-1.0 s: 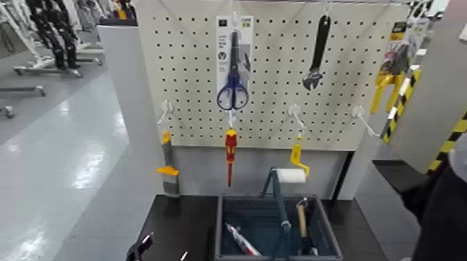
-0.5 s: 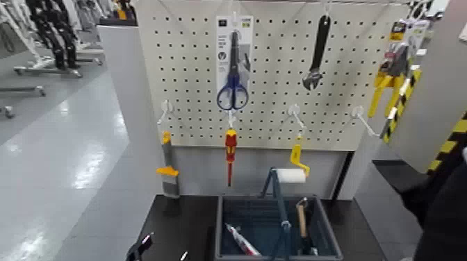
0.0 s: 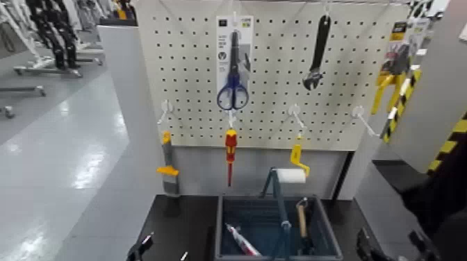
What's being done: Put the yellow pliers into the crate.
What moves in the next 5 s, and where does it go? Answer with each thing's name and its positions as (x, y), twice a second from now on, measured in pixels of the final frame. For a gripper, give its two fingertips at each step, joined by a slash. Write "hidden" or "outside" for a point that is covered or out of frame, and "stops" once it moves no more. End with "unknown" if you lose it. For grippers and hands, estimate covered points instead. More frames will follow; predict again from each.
yellow pliers in packaging: (395, 66) (394, 66) (394, 66) (394, 66) (393, 66) (393, 66) (393, 65) (393, 65) (393, 64) (397, 56) (383, 71)
robot's left gripper: (152, 241)/(188, 257) (153, 241)/(189, 257) (155, 240)/(191, 257) (156, 239)/(192, 256) (158, 238)/(194, 254) stops
robot's right gripper: (360, 237)/(411, 237) (389, 198)/(440, 194) (406, 163)/(456, 157) (408, 131)/(450, 123) (404, 107)/(436, 96) (395, 95)/(417, 85) (381, 93)/(392, 82) (370, 82)/(376, 77) (369, 78)/(370, 77) (371, 71)/(372, 70) (365, 67)/(366, 66)

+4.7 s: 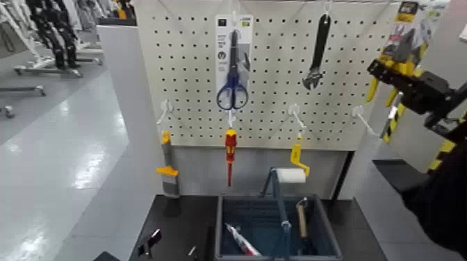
yellow pliers in packaging: (400, 50) (372, 84) (344, 119) (320, 152) (315, 182) (314, 204) (314, 221) (310, 236) stops
robot's right gripper: (372, 66)/(373, 66) (352, 78)/(353, 77) (316, 126)/(318, 125) (299, 163)/(301, 163) (295, 192)/(296, 191) (298, 214)/(299, 213) (300, 226)/(306, 222) (301, 227)/(321, 217) (303, 223)/(327, 209) (308, 214)/(338, 200) (321, 232)/(361, 223)

